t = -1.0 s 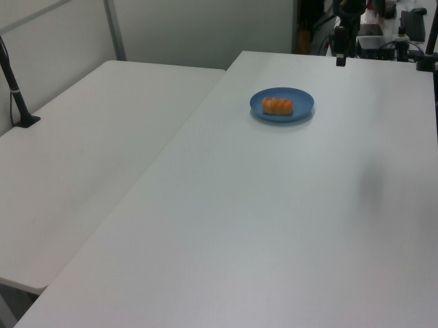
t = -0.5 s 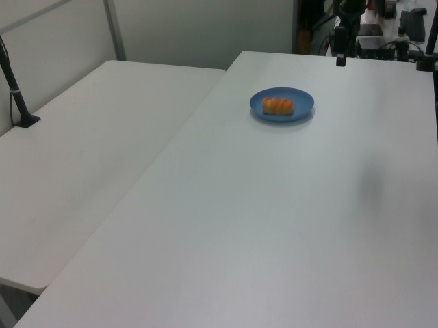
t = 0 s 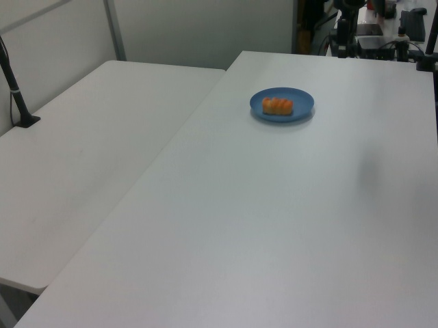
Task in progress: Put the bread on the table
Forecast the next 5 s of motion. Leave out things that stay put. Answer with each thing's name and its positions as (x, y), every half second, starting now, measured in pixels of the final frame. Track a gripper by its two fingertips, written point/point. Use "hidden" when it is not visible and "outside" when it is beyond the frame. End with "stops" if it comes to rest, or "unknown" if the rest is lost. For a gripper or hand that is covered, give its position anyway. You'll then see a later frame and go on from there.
golden bread loaf: (278, 106) (278, 106) (278, 106) (278, 106) (278, 106) (276, 103) (274, 94) (274, 77) (258, 95) (240, 135) (231, 180)
gripper: (347, 43)/(341, 57) (328, 42)/(321, 55) (300, 61)/(291, 73) (289, 82)/(279, 94) (284, 97)/(275, 109) (281, 102)/(274, 111) (276, 99)/(271, 104) (277, 71)/(272, 76) (257, 95)/(253, 101) (242, 132)/(238, 139) (232, 179)/(227, 188)

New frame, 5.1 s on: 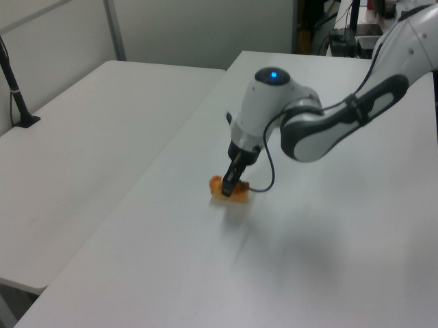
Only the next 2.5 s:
gripper: (231, 185)/(225, 194) (230, 189)/(218, 203) (228, 165)/(213, 182) (266, 105)/(253, 123) (319, 63)/(310, 78) (349, 53)/(341, 67)

